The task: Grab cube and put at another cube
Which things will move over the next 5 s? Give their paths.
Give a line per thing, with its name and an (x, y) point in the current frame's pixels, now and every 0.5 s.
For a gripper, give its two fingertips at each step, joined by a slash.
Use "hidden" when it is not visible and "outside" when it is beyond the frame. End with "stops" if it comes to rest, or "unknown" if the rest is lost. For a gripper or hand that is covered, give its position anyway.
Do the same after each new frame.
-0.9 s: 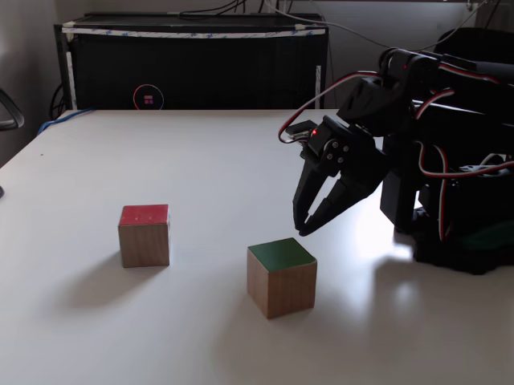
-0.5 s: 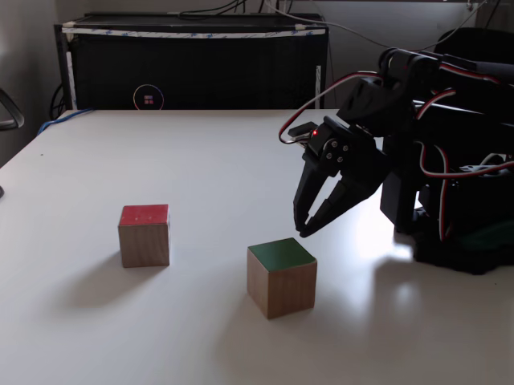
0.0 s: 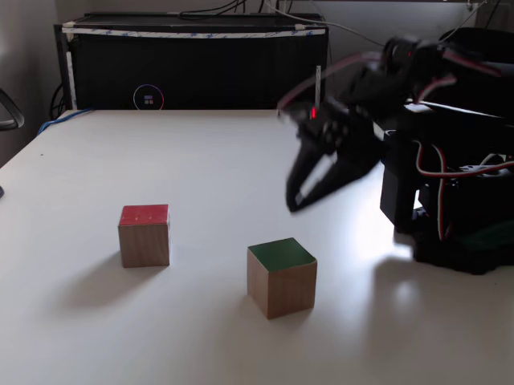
green-topped wooden cube: (282, 277) (282, 277) (282, 277) (282, 277) (282, 277) (282, 273) (264, 245) (192, 172) (157, 174) (146, 172) (149, 180)
gripper: (293, 215)/(293, 215) (292, 186)/(273, 169) (292, 176)/(252, 170) (315, 221)/(268, 230) (306, 254)/(251, 269) (312, 273)/(265, 288) (285, 245)/(241, 248) (215, 186)/(170, 174) (179, 185)/(135, 172) (166, 182)/(124, 170) (170, 191)/(129, 180)

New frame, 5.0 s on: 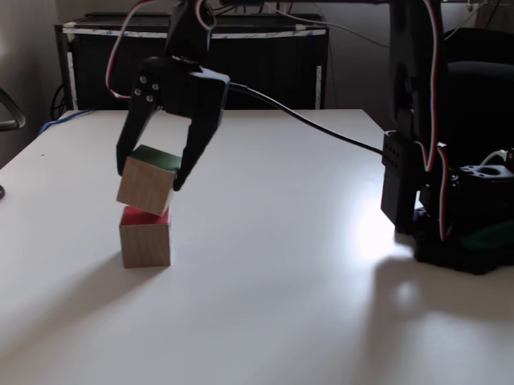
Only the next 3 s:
green-topped wooden cube: (149, 180) (148, 185) (147, 190) stops
gripper: (170, 191)/(129, 180) (168, 198)/(127, 188) (168, 196)/(120, 184) (184, 174)/(120, 161) (305, 16)/outside (279, 170)/(252, 142) (296, 224)/(296, 224)

